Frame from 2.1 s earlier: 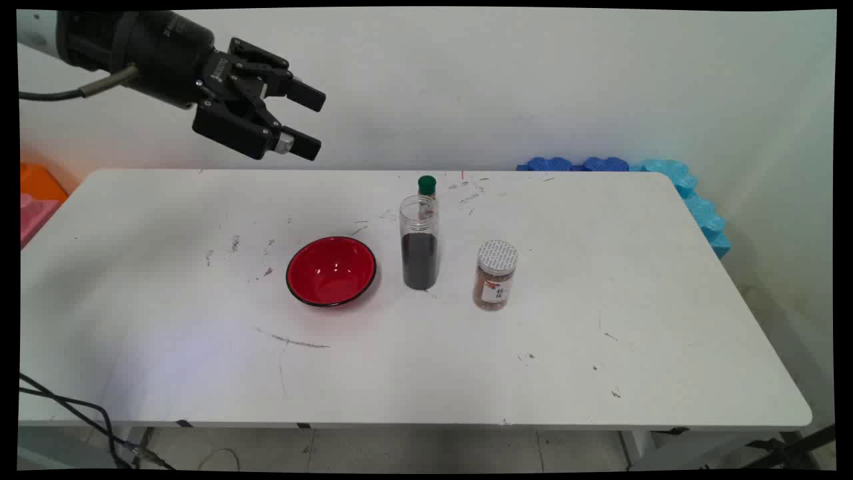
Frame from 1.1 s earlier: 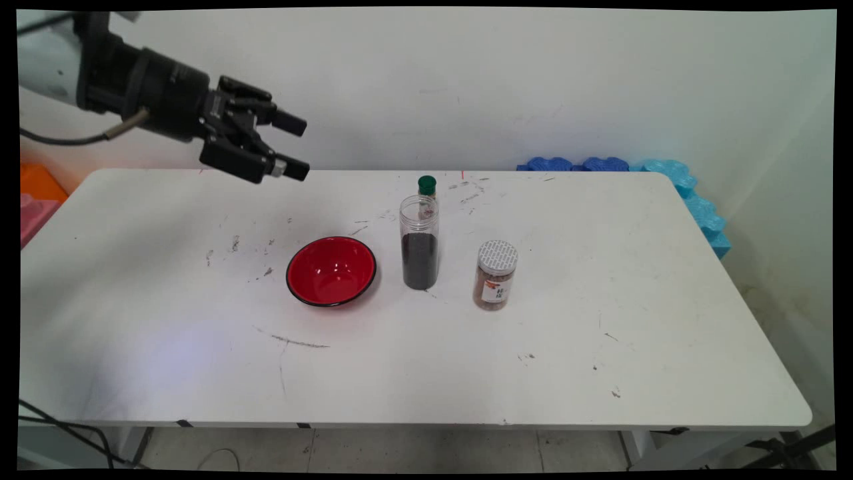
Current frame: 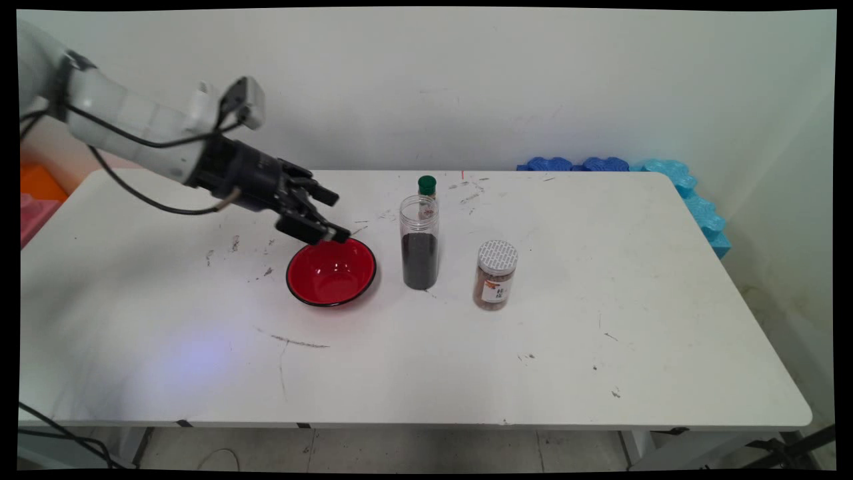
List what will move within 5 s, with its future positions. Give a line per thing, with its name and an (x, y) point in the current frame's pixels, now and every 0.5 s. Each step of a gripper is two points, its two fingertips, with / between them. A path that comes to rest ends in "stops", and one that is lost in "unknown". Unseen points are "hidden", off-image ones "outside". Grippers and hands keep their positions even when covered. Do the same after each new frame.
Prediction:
clear jar of black seeds: (418, 243) (418, 243) (418, 243) (418, 243) (421, 242) (419, 235) (416, 225) (402, 210) (375, 202) (342, 199) (318, 203)
black two-finger gripper: (348, 237)/(337, 200) (383, 244)/(368, 209) (409, 248)/(394, 214) (424, 252)/(411, 218) (429, 248)/(419, 222) (428, 240)/(419, 216) (424, 232)/(415, 208) (410, 215)/(402, 189) (381, 208)/(377, 179) (344, 206)/(347, 175) (319, 211)/(323, 179)

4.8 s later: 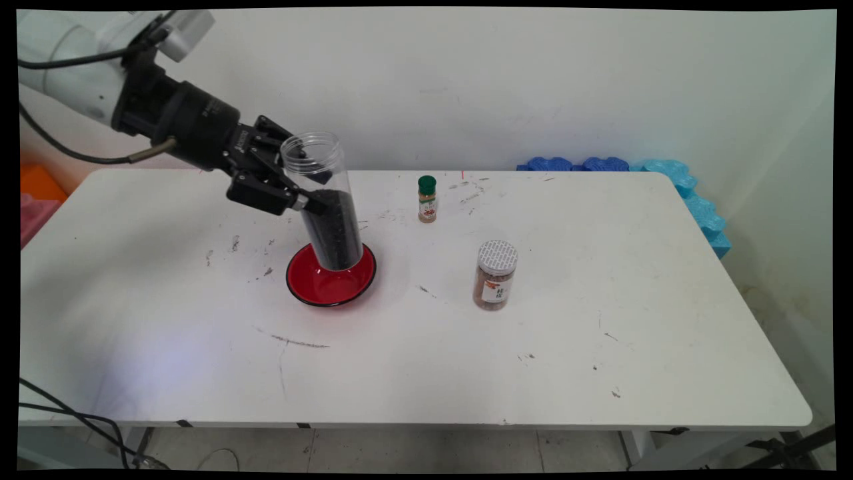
clear jar of black seeds: (324, 203) (311, 205) (305, 209) (305, 213) (304, 217) (309, 226) (313, 235) (319, 245) (328, 254) (336, 262) (344, 263)
black two-finger gripper: (325, 209)/(329, 177) (312, 213)/(316, 181) (305, 216)/(312, 183) (307, 216)/(310, 188) (308, 216)/(308, 192) (314, 220)/(312, 203) (320, 224)/(316, 214) (327, 228)/(321, 226) (336, 232)/(324, 242) (344, 236)/(327, 255) (352, 233)/(329, 259)

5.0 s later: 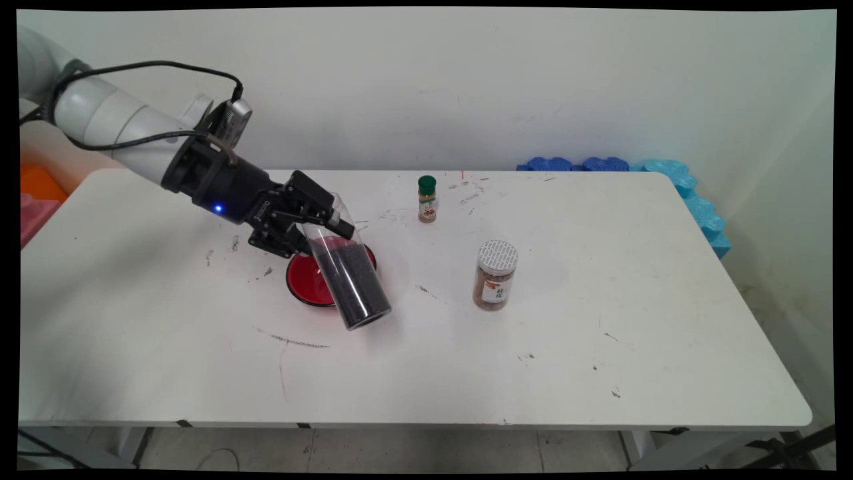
clear jar of black seeds: (344, 263) (347, 265) (355, 261) (364, 258) (373, 255) (372, 253) (373, 247) (375, 243) stops
black two-finger gripper: (352, 233)/(329, 259) (353, 230)/(329, 260) (357, 227)/(333, 261) (363, 224)/(341, 262) (369, 221)/(348, 263) (368, 224)/(348, 266) (369, 219)/(350, 261) stops

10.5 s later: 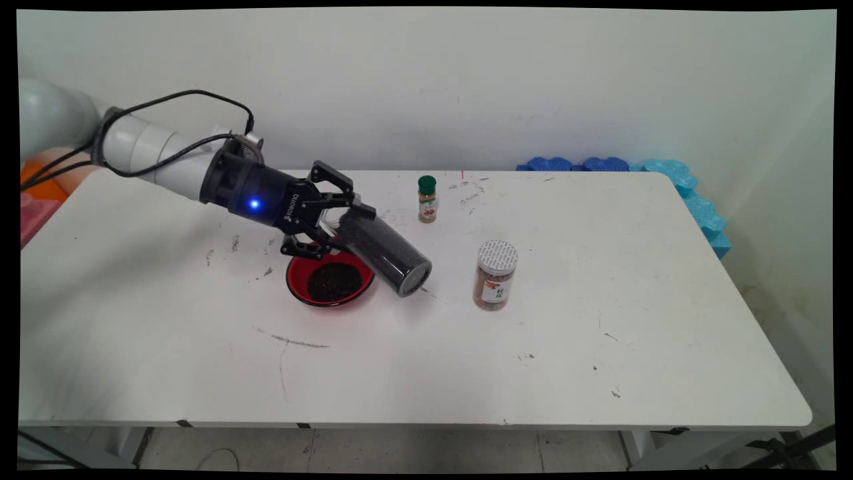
clear jar of black seeds: (377, 245) (380, 244) (384, 243) (387, 241) (389, 235) (390, 227) (392, 223) (394, 223) (396, 227) (400, 236) (404, 245)
black two-finger gripper: (375, 216)/(356, 251) (380, 216)/(361, 246) (385, 216)/(366, 242) (391, 216)/(371, 237) (394, 214)/(377, 227) (399, 212)/(388, 215) (402, 218)/(393, 205) (403, 226)/(394, 203) (406, 235)/(395, 207) (410, 246)/(400, 216) (413, 257)/(405, 225)

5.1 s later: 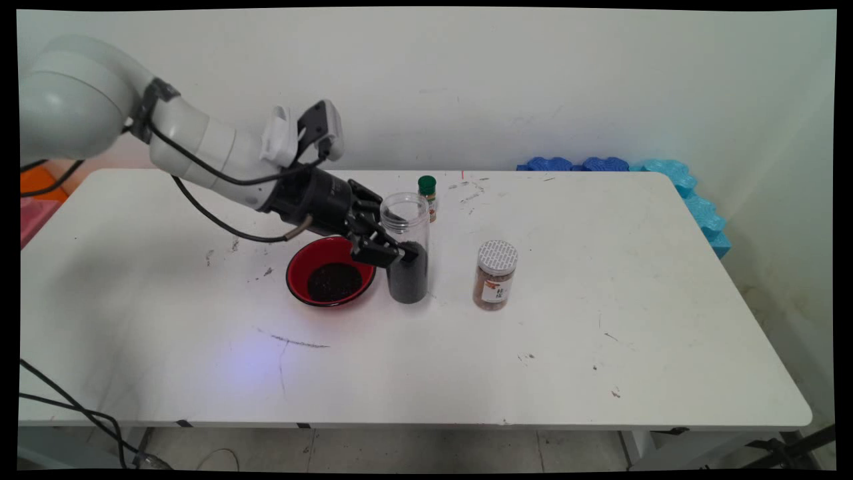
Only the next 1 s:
clear jar of black seeds: (405, 248) (414, 263) (419, 270)
black two-finger gripper: (414, 260)/(407, 228) (422, 272)/(415, 242) (427, 280)/(421, 248)

